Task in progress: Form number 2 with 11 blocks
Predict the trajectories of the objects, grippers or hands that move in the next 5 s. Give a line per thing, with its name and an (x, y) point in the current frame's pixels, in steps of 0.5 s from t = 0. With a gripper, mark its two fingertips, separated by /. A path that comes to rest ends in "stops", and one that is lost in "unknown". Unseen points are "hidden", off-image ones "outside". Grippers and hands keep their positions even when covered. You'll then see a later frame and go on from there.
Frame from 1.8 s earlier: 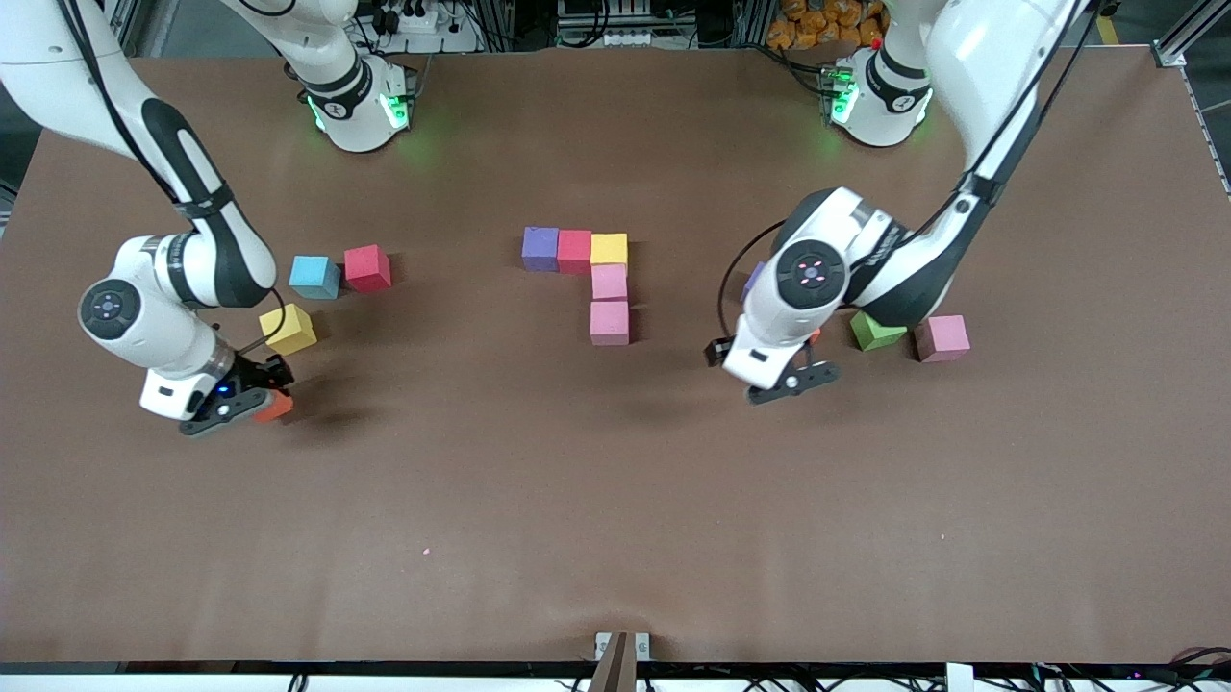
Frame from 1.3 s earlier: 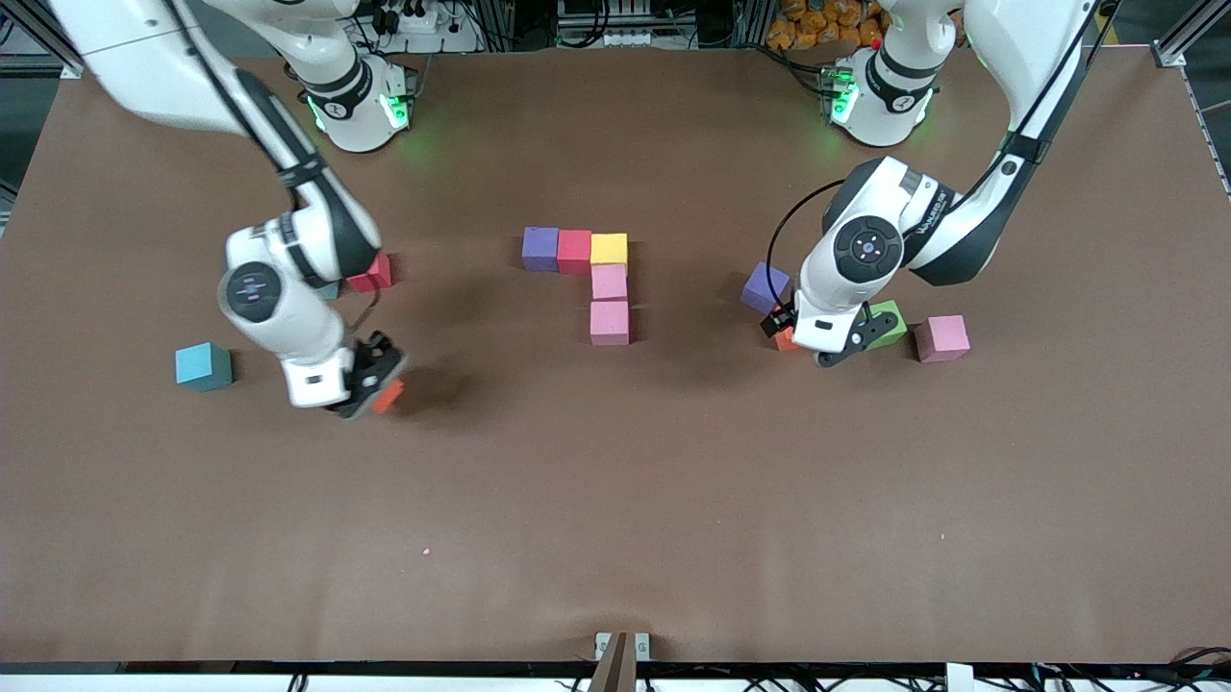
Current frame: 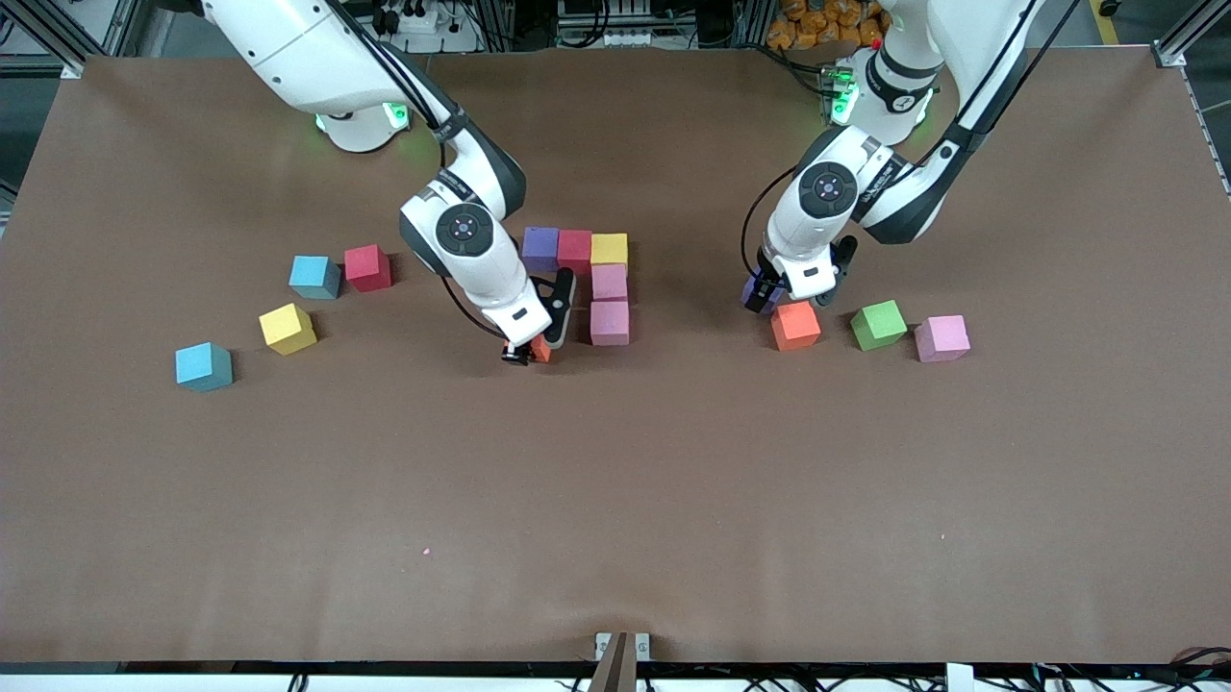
orange block: (539, 344) (564, 334) (571, 331) stops
purple block: (766, 288) (766, 288) (766, 289) (765, 290) (764, 294) (764, 307) (753, 326) (732, 340) (691, 343) (636, 341) (583, 332)
robot's left gripper: (754, 303)/(773, 262) (757, 308)/(775, 267) (759, 312)/(776, 271) (755, 310)/(772, 269) (755, 306)/(768, 275) (758, 319)/(767, 295) (758, 342)/(764, 315) (729, 360)/(733, 330) (689, 357)/(691, 326) (638, 361)/(637, 330) (579, 344)/(578, 316)
robot's right gripper: (528, 357)/(534, 329) (565, 348)/(568, 321) (567, 346)/(571, 319) (570, 345)/(574, 318) (573, 343)/(576, 316) (570, 350)/(576, 305) (569, 349)/(576, 304) (548, 340)/(559, 291) (421, 376)/(451, 326) (284, 402)/(317, 355) (261, 409)/(277, 358)

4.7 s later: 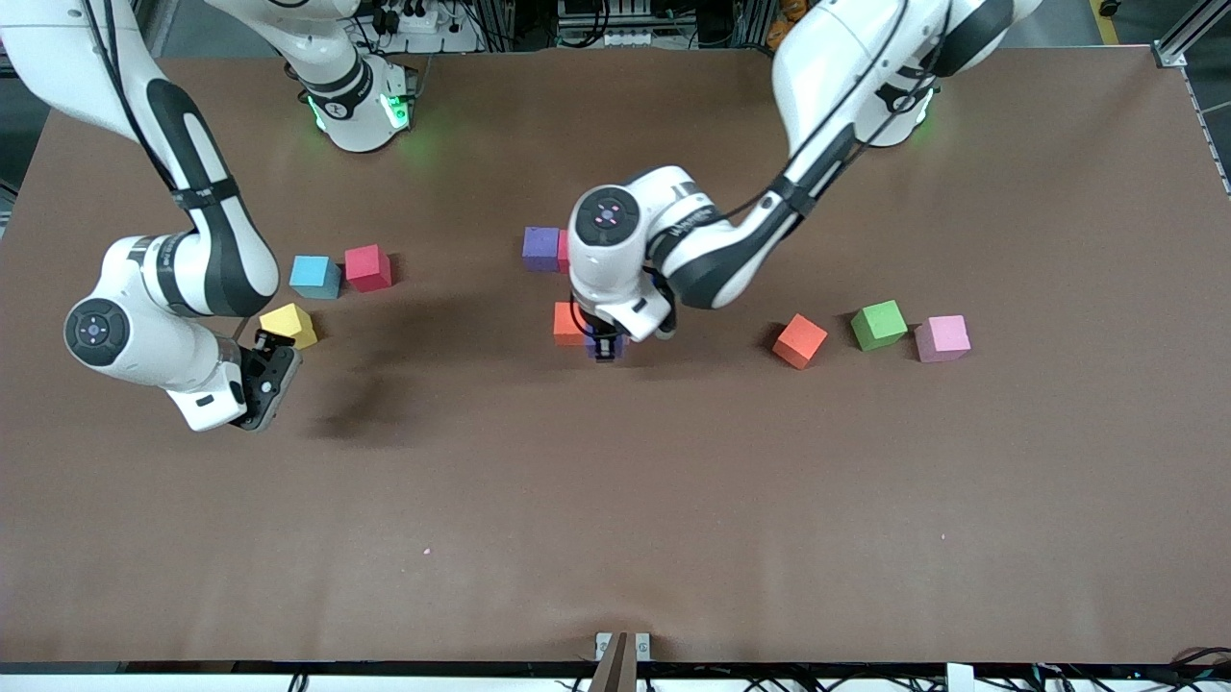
purple block: (606, 338) (561, 327) (542, 315) (538, 315) (533, 315) (533, 320) (533, 321) (535, 323) stops
light blue block: hidden hidden (204, 365) (206, 365) (208, 365) (209, 362) (205, 370) (241, 388) (274, 397) (290, 394) (299, 391)
robot's left gripper: (606, 353)/(605, 324) (563, 340)/(562, 312) (542, 328)/(542, 301) (535, 329)/(535, 303) (530, 327)/(530, 301) (531, 335)/(531, 309) (529, 334)/(530, 308) (533, 334)/(533, 309) (536, 337)/(536, 312) (536, 344)/(537, 318) (537, 348)/(537, 314)
robot's right gripper: (269, 411)/(295, 362) (244, 408)/(252, 356) (189, 395)/(186, 345) (189, 385)/(188, 337) (197, 386)/(197, 339) (203, 378)/(203, 348) (194, 386)/(196, 356) (231, 407)/(243, 375) (247, 410)/(270, 380) (273, 406)/(299, 378) (278, 401)/(305, 374)

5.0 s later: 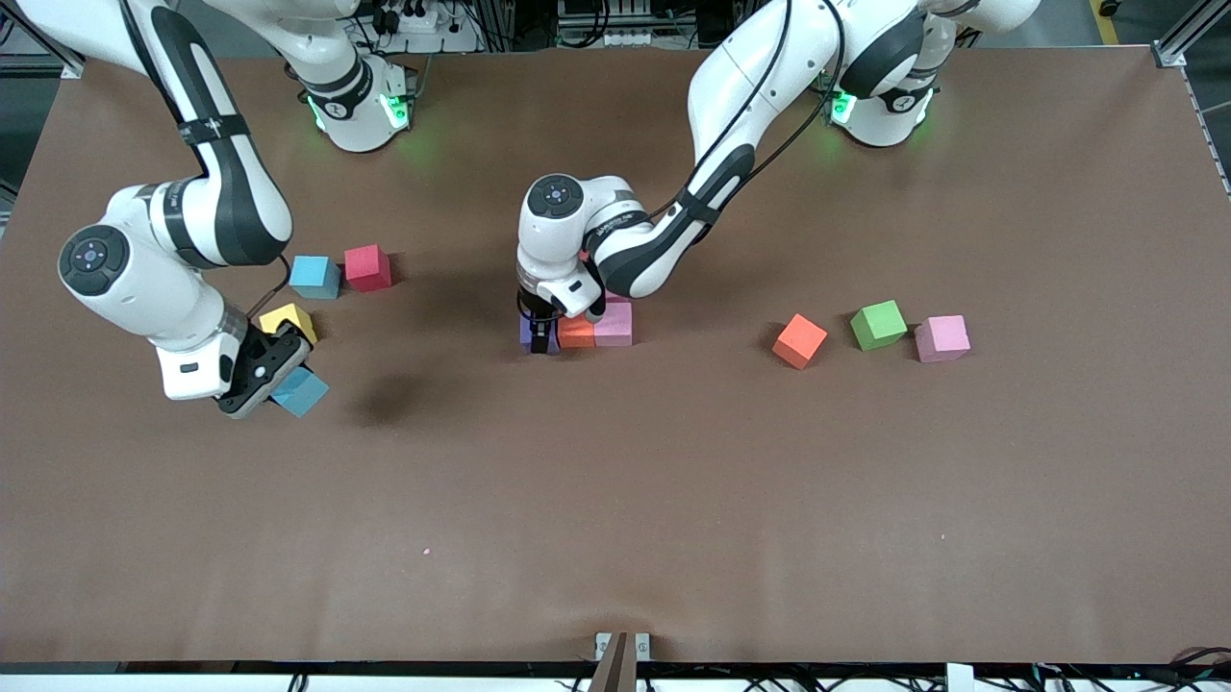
light blue block: (300, 390) (300, 390) (306, 389) (332, 385) (383, 383) (455, 392) (527, 401) (538, 389) (541, 380) (541, 375) (541, 369)
robot's left gripper: (536, 349)/(537, 312) (524, 345)/(525, 302) (569, 376)/(564, 329) (675, 409)/(665, 357) (766, 405)/(760, 351) (865, 429)/(862, 371) (936, 428)/(940, 368) (951, 382)/(978, 329) (922, 337)/(970, 303) (922, 328)/(976, 306) (886, 328)/(936, 311)
robot's right gripper: (279, 400)/(305, 373) (279, 398)/(306, 371) (281, 398)/(308, 371) (314, 393)/(341, 367) (356, 382)/(389, 363) (459, 387)/(492, 377) (517, 397)/(550, 395) (523, 385)/(555, 384) (520, 379)/(551, 378) (521, 372)/(552, 371) (523, 366)/(554, 365)

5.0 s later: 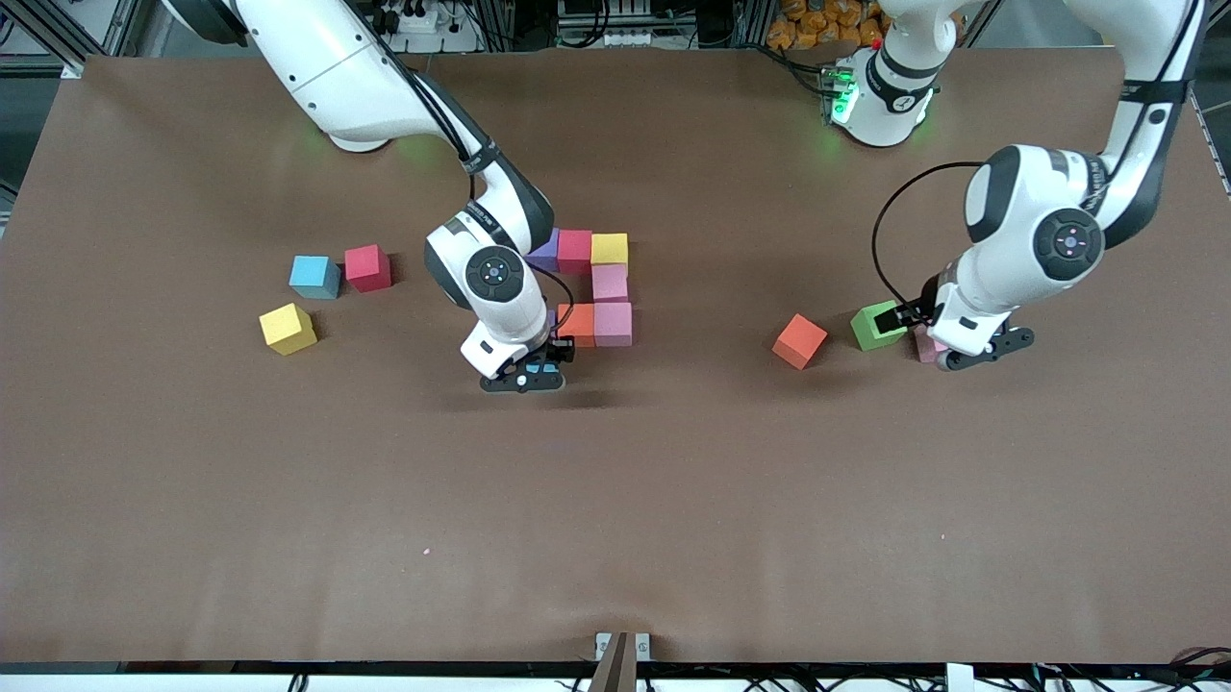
green block: (879, 325) (879, 325) (879, 325) (879, 325) (878, 326) (877, 326) (877, 327) (877, 328) (877, 328) (885, 339) (898, 353)
robot's left gripper: (883, 328)/(933, 311) (869, 330)/(916, 313) (861, 327)/(907, 312) (863, 326)/(910, 312) (858, 330)/(904, 315) (857, 332)/(904, 318) (857, 333)/(903, 319) (856, 333)/(902, 319) (854, 335)/(899, 320) (865, 342)/(894, 332) (890, 364)/(920, 352)
robot's right gripper: (523, 366)/(554, 365) (527, 363)/(558, 361) (527, 363)/(557, 361) (525, 364)/(559, 362) (514, 369)/(564, 368) (443, 370)/(502, 370) (324, 363)/(387, 356) (293, 343)/(354, 331) (242, 330)/(300, 315) (222, 327)/(276, 313) (254, 339)/(301, 318)

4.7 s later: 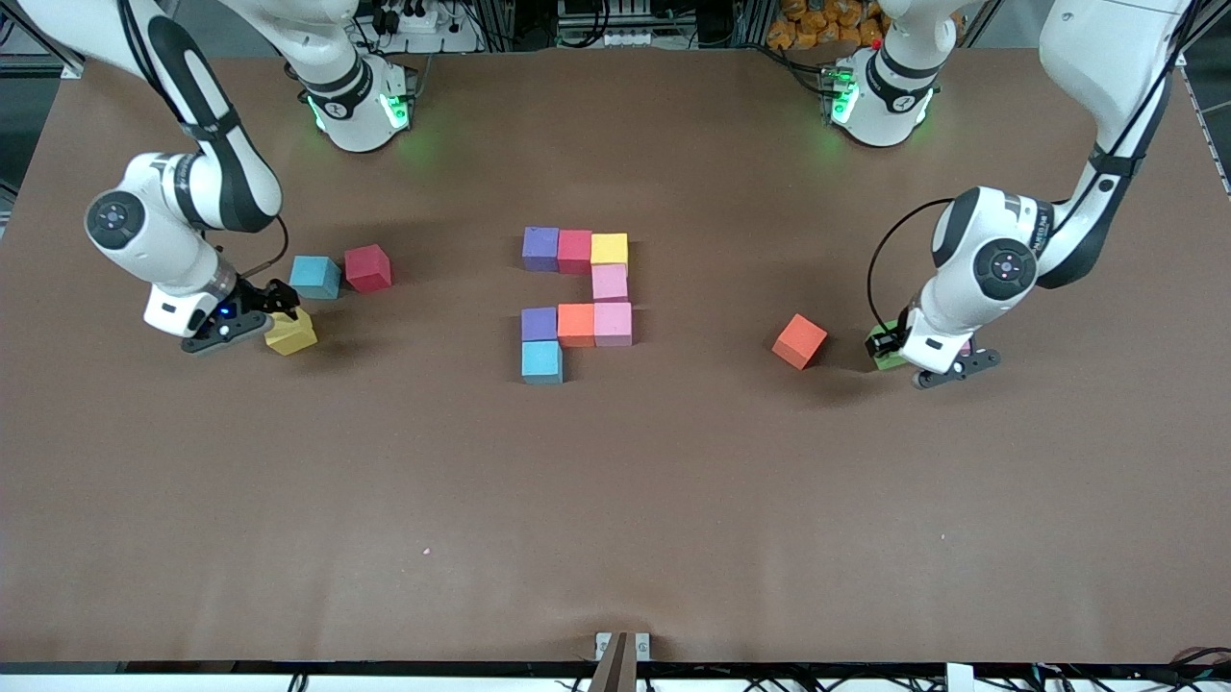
green block: (891, 346) (905, 361) (919, 374) (905, 386) (899, 387) (859, 395) (812, 404) (765, 414) (737, 422) (717, 427) (708, 429)
yellow block: (289, 329) (287, 331) (289, 338) (319, 380) (419, 408) (467, 412) (502, 414) (538, 415) (541, 410) stops
robot's left gripper: (877, 353)/(907, 342) (898, 370)/(929, 357) (911, 382)/(944, 368) (894, 399)/(925, 382) (890, 400)/(920, 383) (866, 409)/(890, 384) (814, 417)/(831, 387) (761, 439)/(770, 405) (740, 447)/(744, 413) (718, 449)/(719, 416) (714, 452)/(714, 419)
robot's right gripper: (240, 335)/(289, 316) (258, 340)/(304, 318) (271, 341)/(301, 327) (291, 386)/(322, 370) (403, 408)/(438, 398) (491, 423)/(525, 422) (529, 421)/(561, 421) (526, 412)/(557, 412) (526, 406)/(557, 406) stops

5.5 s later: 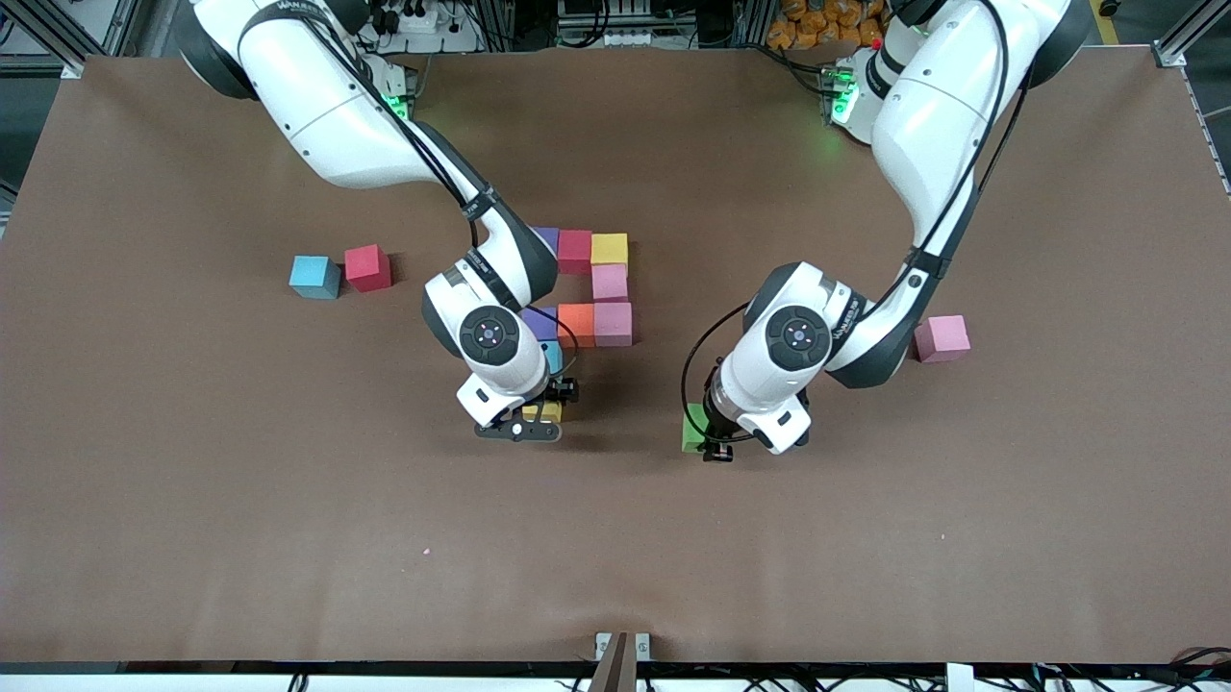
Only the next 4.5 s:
green block: (702, 429) (682, 428) (661, 426) (639, 420) (619, 417) (605, 411) (598, 408) (591, 404) stops
robot's left gripper: (704, 450)/(703, 417) (684, 449)/(682, 417) (661, 445)/(659, 413) (639, 435)/(635, 404) (621, 434)/(616, 403) (606, 429)/(602, 399) (599, 425)/(594, 396) (594, 420)/(590, 391) stops
robot's right gripper: (520, 399)/(560, 401) (514, 406)/(566, 407) (420, 414)/(480, 414) (260, 351)/(332, 348) (124, 285)/(201, 289) (92, 267)/(169, 273) (81, 262)/(156, 270) (55, 261)/(134, 258) (54, 262)/(134, 258) (66, 267)/(145, 262)

